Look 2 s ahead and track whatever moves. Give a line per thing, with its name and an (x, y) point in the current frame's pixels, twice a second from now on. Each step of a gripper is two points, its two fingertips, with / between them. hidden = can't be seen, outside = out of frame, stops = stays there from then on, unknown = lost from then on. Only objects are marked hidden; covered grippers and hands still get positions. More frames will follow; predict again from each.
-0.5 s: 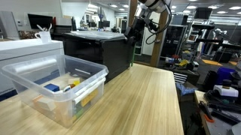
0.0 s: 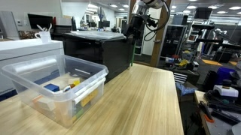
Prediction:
robot gripper: (125, 39)/(134, 44) (125, 39)/(133, 44) (124, 39)/(132, 43) (128, 40)/(135, 45) (133, 42)/(138, 46)

